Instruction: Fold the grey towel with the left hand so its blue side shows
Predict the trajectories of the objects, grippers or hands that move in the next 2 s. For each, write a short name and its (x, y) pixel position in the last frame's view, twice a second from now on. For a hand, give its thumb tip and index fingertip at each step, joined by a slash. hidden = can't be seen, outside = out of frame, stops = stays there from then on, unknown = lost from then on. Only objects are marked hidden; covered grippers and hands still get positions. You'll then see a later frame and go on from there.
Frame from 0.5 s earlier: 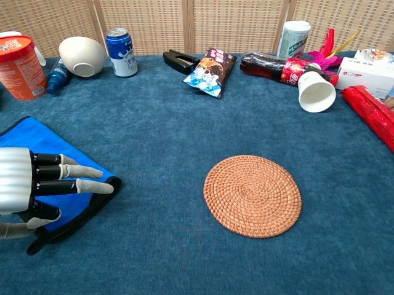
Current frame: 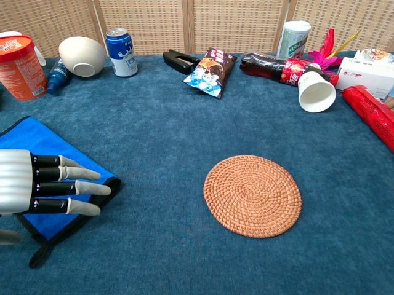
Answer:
five-fingered robot hand: (20, 238)/(99, 211) (29, 204)/(109, 163) (24, 154)/(84, 100) (0, 123)/(25, 68) outside

